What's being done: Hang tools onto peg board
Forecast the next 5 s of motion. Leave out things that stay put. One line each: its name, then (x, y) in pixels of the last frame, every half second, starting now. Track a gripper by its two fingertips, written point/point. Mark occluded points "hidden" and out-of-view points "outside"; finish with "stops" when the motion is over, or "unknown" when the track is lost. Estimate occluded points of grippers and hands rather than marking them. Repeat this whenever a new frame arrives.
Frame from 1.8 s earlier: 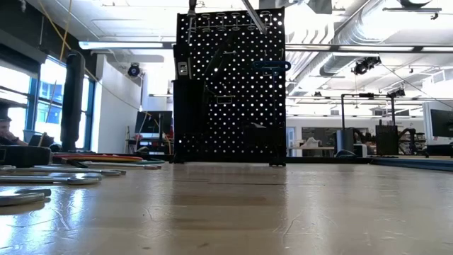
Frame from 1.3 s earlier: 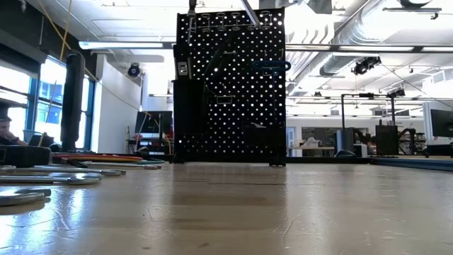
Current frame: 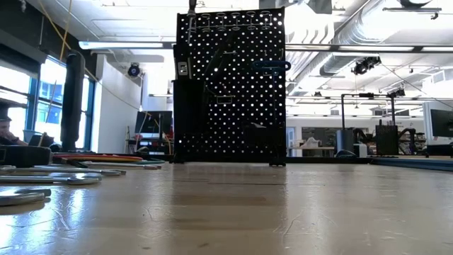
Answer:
robot's right gripper: outside outside (246, 47)/(250, 44) (244, 58)/(247, 55) (247, 63)/(250, 60) (245, 64)/(248, 61) stops

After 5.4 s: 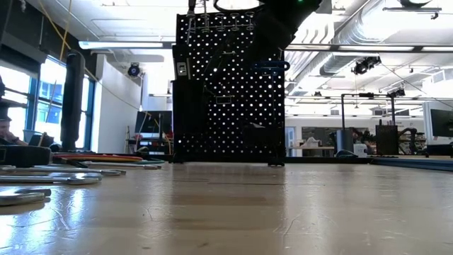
robot's right gripper: (242, 66)/(246, 62) outside outside outside outside outside outside outside outside outside outside

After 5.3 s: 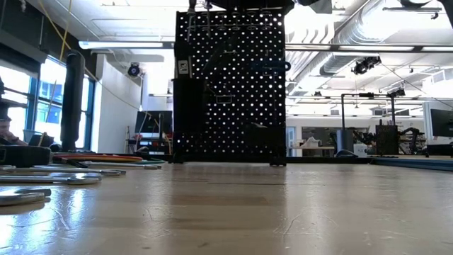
robot's left gripper: outside outside outside outside outside outside outside outside outside outside (155, 36)/(147, 33)
robot's right gripper: outside outside/(210, 2) outside outside outside outside outside outside outside outside outside

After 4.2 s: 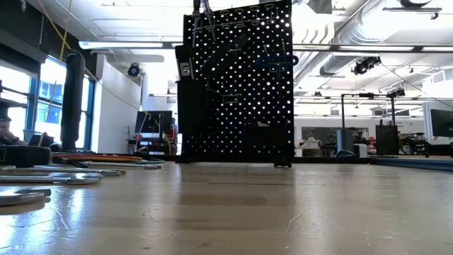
screwdriver with grey and black handle: hidden hidden hidden hidden hidden hidden hidden hidden hidden (438, 180) (426, 180)
robot's left gripper: outside outside (144, 89)/(135, 88) (157, 110)/(146, 107) (197, 87)/(190, 80) (198, 85)/(191, 75) (200, 80)/(195, 69) stops
robot's right gripper: outside outside outside outside outside outside outside outside outside outside/(429, 180) (426, 193)/(394, 181)

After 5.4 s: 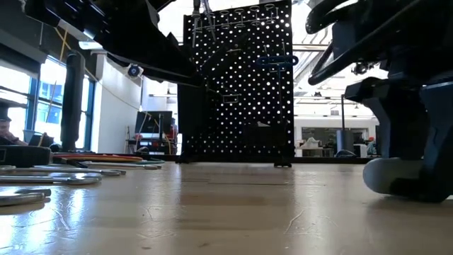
screwdriver with grey and black handle: (421, 178) (322, 74) (284, 3) hidden hidden (270, 1) (269, 2) (268, 3) (270, 6) (271, 10) (271, 11)
robot's left gripper: (203, 78)/(196, 70) (208, 69)/(202, 59) (212, 70)/(209, 64) (215, 69)/(212, 63) (216, 68)/(213, 61) (215, 69)/(212, 63) (214, 80)/(212, 75) (213, 79)/(211, 73) (210, 83)/(207, 78) (210, 84)/(206, 79) (207, 88)/(203, 84)
robot's right gripper: (412, 209)/(388, 197) (263, 39)/(264, 39) outside outside outside outside outside outside outside outside outside

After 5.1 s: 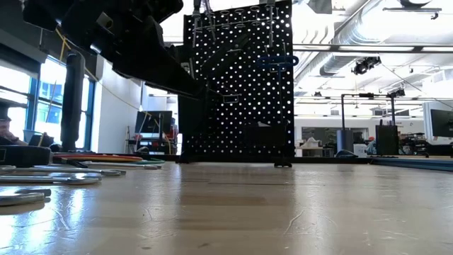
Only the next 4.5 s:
silver wrench: (120, 165) (120, 165) (120, 165) (120, 165) (120, 165) (120, 165) (120, 165) (127, 165) (149, 158) (160, 163)
robot's left gripper: (205, 91)/(201, 88) (201, 98)/(196, 95) (190, 106)/(185, 106) (149, 98)/(144, 98) (113, 120)/(109, 124) (100, 155)/(96, 158) (102, 161)/(97, 163) (99, 169)/(98, 169) (139, 144)/(138, 144) (143, 140)/(143, 140)
robot's right gripper: outside outside outside outside (338, 54)/(322, 66) (343, 90)/(329, 102) (337, 89)/(325, 100) (337, 77)/(324, 89) (331, 42)/(316, 54) (301, 83)/(290, 85)

